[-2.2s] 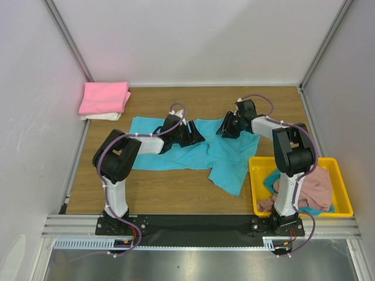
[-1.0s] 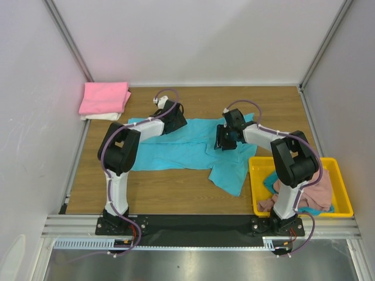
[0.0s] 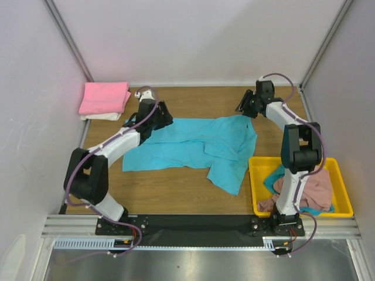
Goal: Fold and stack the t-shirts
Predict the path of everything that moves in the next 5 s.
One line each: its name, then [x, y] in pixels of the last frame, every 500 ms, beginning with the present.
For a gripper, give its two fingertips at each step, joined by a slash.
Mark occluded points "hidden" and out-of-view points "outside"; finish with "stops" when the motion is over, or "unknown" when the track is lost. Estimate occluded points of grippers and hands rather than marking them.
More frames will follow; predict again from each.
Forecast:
turquoise t-shirt: [196, 148] [196, 148] [196, 148] [196, 148] [196, 148] [196, 148] [196, 148] [197, 142] [198, 135] [201, 128] [200, 129]
robot's left gripper: [159, 122]/[171, 118] [145, 155]/[157, 149] [137, 166]/[149, 158] [132, 149]/[146, 141] [121, 147]/[132, 135] [119, 168]/[129, 154] [121, 175]/[128, 163] [125, 164]/[125, 164] [127, 151]/[127, 151] [135, 143]/[135, 143] [134, 156]/[134, 156]
robot's right gripper: [236, 110]/[242, 114] [240, 120]/[246, 123] [245, 120]/[251, 123] [243, 111]/[253, 115] [239, 140]/[249, 145] [237, 132]/[246, 137] [239, 130]/[248, 136] [234, 129]/[241, 134] [238, 117]/[244, 122] [245, 113]/[254, 119] [247, 124]/[257, 130]

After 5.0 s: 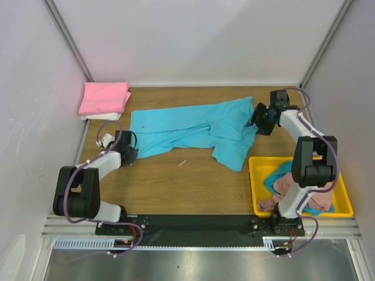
turquoise t-shirt: [200, 129] [199, 129] [199, 129] [199, 129] [199, 129] [196, 132] [194, 135] [190, 135] [189, 131] [188, 128] [187, 126]
robot's left gripper: [134, 156]/[134, 156] [132, 156]/[132, 156] [132, 156]/[132, 156] [132, 155]/[132, 155] [133, 156]/[133, 156] [132, 157]/[132, 157] [124, 159]/[124, 159] [121, 162]/[121, 162] [118, 150]/[118, 150] [120, 138]/[120, 138] [121, 135]/[121, 135]
robot's right gripper: [246, 126]/[256, 132] [233, 137]/[244, 143] [231, 154]/[244, 161] [232, 169]/[245, 174] [237, 166]/[247, 169] [242, 166]/[242, 166] [251, 159]/[251, 159] [251, 148]/[251, 148] [247, 130]/[247, 130] [243, 114]/[243, 114] [241, 114]/[241, 114]

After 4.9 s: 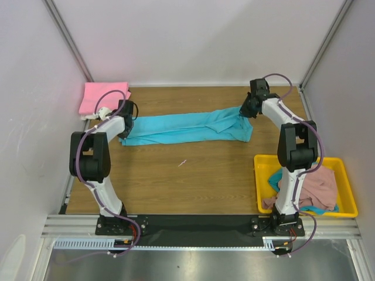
robot's left gripper: [121, 135]/[121, 135] [116, 135]/[126, 123] [118, 144]/[131, 131] [125, 146]/[132, 140] [126, 147]/[130, 144] [126, 145]/[126, 145] [124, 146]/[124, 146] [122, 146]/[122, 146] [119, 147]/[119, 147] stops
robot's right gripper: [242, 115]/[242, 115] [234, 104]/[243, 110] [231, 95]/[241, 103] [226, 113]/[236, 119] [224, 117]/[233, 123] [229, 127]/[239, 133] [236, 127]/[246, 132] [235, 137]/[244, 140] [239, 141]/[246, 142] [240, 143]/[241, 143] [246, 141]/[246, 141]

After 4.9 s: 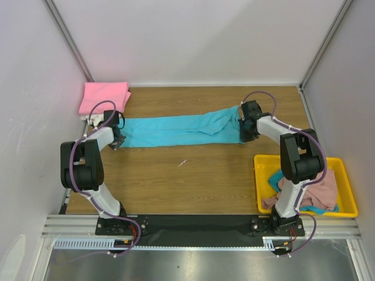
turquoise t-shirt: [181, 129] [181, 131] [181, 131] [181, 131] [181, 131] [183, 135] [186, 145] [190, 151] [191, 155] stops
robot's left gripper: [117, 146]/[117, 146] [116, 146]/[116, 146] [105, 141]/[116, 131] [125, 132]/[137, 125] [128, 139]/[139, 131] [137, 155]/[149, 148] [154, 178]/[167, 172] [186, 193]/[201, 193] [191, 180]/[207, 184] [166, 180]/[181, 180] [176, 192]/[191, 192]
robot's right gripper: [245, 141]/[245, 141] [246, 142]/[246, 142] [240, 124]/[248, 125] [225, 121]/[236, 129] [223, 125]/[233, 133] [226, 118]/[236, 125] [220, 107]/[231, 113] [200, 99]/[211, 102] [190, 90]/[201, 94] [196, 99]/[209, 102] [192, 112]/[203, 114]

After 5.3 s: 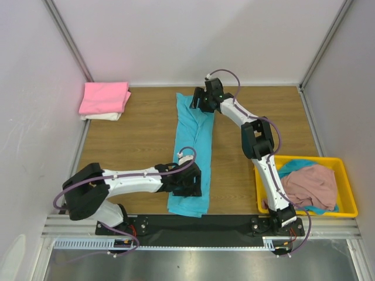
turquoise t-shirt: [192, 155] [194, 153] [196, 153] [196, 153] [196, 153] [196, 153] [196, 153] [196, 149] [198, 139] [198, 132] [198, 129]
robot's left gripper: [186, 194]/[201, 194] [191, 194]/[205, 195] [177, 168]/[195, 167] [164, 195]/[177, 191] [170, 206]/[181, 202] [172, 205]/[181, 202] [176, 205]/[176, 205] [175, 198]/[175, 198] [182, 170]/[182, 170] [184, 150]/[184, 150] [183, 140]/[183, 140]
robot's right gripper: [191, 108]/[202, 110] [192, 104]/[203, 107] [202, 87]/[217, 91] [222, 174]/[235, 180] [213, 195]/[225, 200] [208, 203]/[216, 207] [212, 205]/[212, 205] [211, 195]/[211, 195] [216, 167]/[216, 167] [216, 146]/[216, 146] [213, 134]/[213, 134]

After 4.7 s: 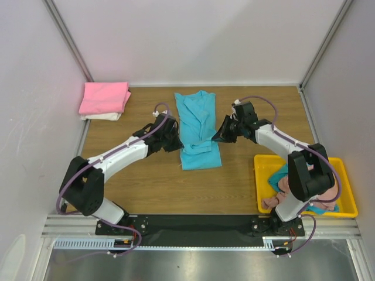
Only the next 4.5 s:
robot's left gripper: [182, 146]/[182, 146] [183, 133]/[183, 133] [183, 133]/[183, 133] [175, 117]/[188, 112] [181, 126]/[190, 122] [189, 128]/[194, 125] [190, 130]/[194, 127] [178, 108]/[191, 106] [175, 157]/[188, 154] [177, 161]/[188, 157]
robot's right gripper: [213, 139]/[213, 139] [213, 129]/[213, 129] [211, 129]/[212, 130] [208, 116]/[218, 121] [207, 121]/[211, 123] [203, 124]/[204, 125] [207, 128]/[208, 129] [207, 109]/[216, 111] [213, 154]/[225, 156] [215, 156]/[222, 158]

